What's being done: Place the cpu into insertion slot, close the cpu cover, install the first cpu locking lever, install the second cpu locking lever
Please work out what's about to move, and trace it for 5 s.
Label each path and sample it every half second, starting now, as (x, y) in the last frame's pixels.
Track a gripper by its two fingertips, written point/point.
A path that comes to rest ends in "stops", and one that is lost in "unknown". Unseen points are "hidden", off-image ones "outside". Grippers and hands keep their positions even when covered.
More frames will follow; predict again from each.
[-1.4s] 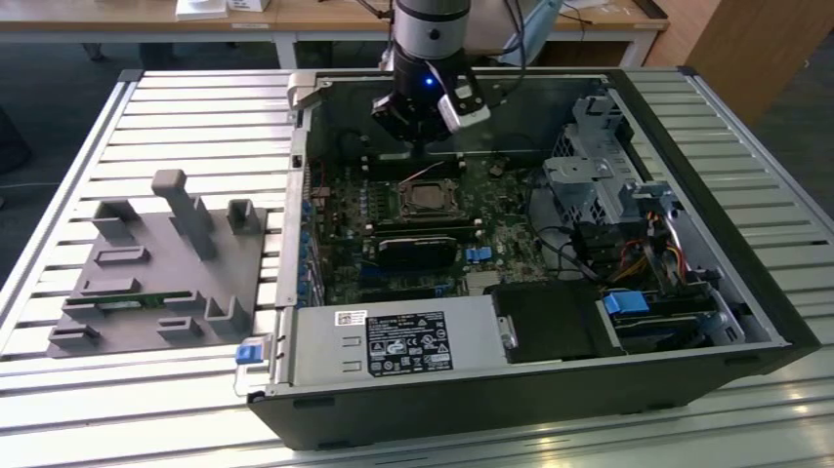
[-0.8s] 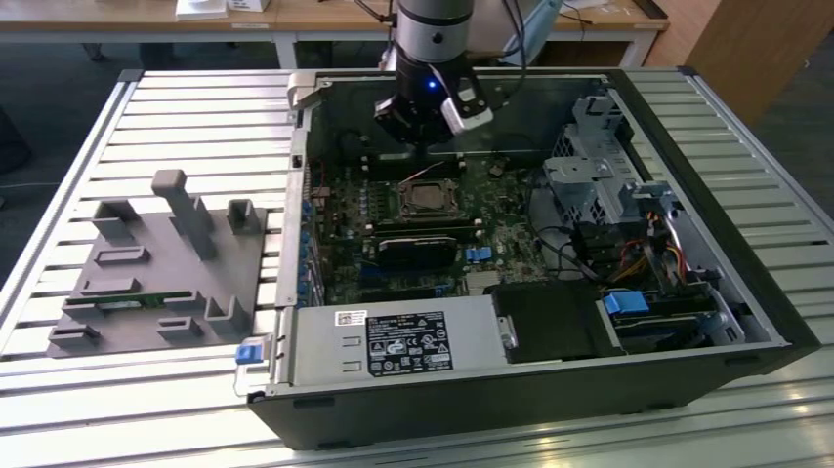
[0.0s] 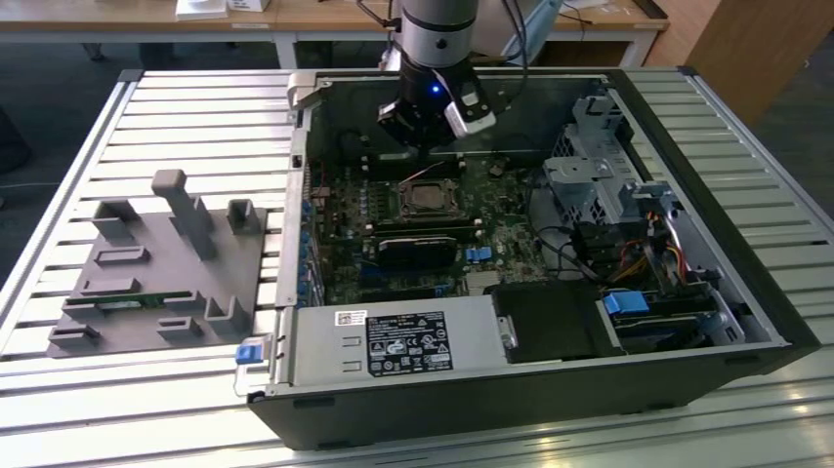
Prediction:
gripper: (421, 169)/(421, 169) (422, 171)/(422, 171) (424, 171)/(423, 171) (425, 172)/(424, 172) (426, 172)/(425, 172) (428, 172)/(427, 172) (430, 172)/(429, 172) (431, 173)/(431, 173) (433, 175)/(433, 175) stops

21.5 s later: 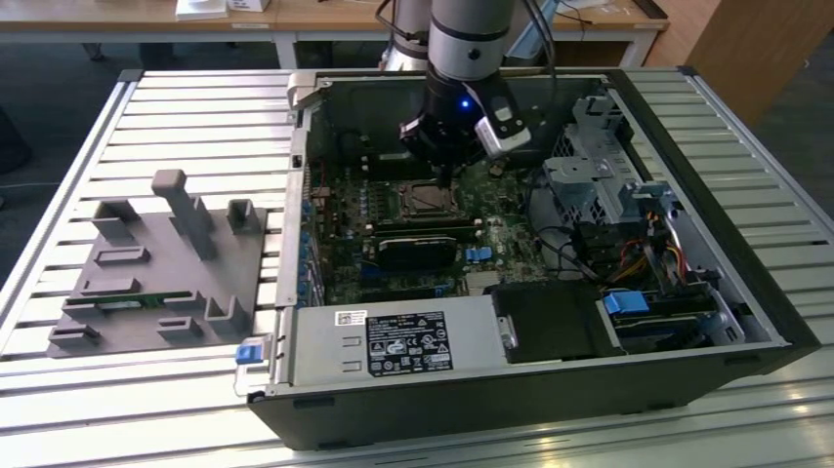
gripper: (443, 190)/(443, 190) (444, 193)/(444, 193) (445, 201)/(445, 201) (446, 207)/(445, 207) (443, 209)/(442, 209) (432, 210)/(432, 210) (425, 211)/(425, 211) (421, 215)/(421, 215) stops

